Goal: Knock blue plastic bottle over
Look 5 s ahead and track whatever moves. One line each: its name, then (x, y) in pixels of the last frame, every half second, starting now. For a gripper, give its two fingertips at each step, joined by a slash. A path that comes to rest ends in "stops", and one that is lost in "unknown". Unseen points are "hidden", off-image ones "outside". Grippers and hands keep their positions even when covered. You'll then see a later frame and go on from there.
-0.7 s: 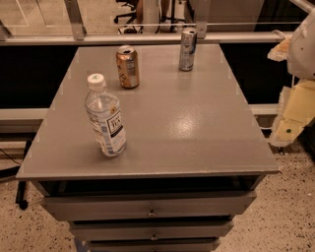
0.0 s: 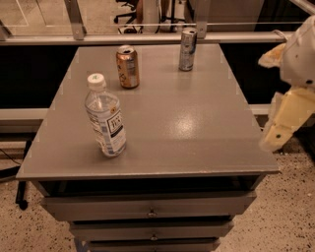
clear plastic bottle with blue label: (106, 118) (106, 118) (106, 118) (106, 118) (106, 118) (106, 118) (106, 118) (103, 116) (108, 103) (130, 77) (157, 65)
robot gripper: (265, 147)/(260, 62) (219, 155)/(220, 76) (170, 154)/(179, 78) (136, 153)/(151, 76) (134, 157)/(148, 80) (110, 154)/(126, 84) (86, 151)/(104, 89) (84, 130)/(100, 95) (90, 113)/(104, 87) (112, 86)/(125, 61) (139, 72)/(150, 50)

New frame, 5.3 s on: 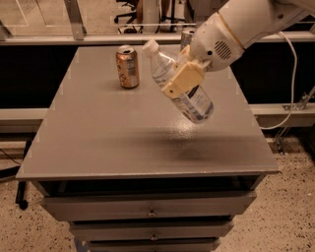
clear plastic bottle with blue label: (181, 85) (187, 95) (182, 96) (167, 93) (150, 90) (145, 90) (141, 92) (140, 114) (148, 142) stops
robot gripper: (164, 93)/(172, 67) (171, 104)/(178, 77) (165, 105)/(172, 79) (150, 101)/(158, 76) (133, 97)/(143, 75) (128, 99)/(138, 76) (126, 105)/(134, 75) (130, 132)/(137, 95) (138, 154)/(143, 115) (144, 150)/(148, 111) (150, 146)/(154, 107)

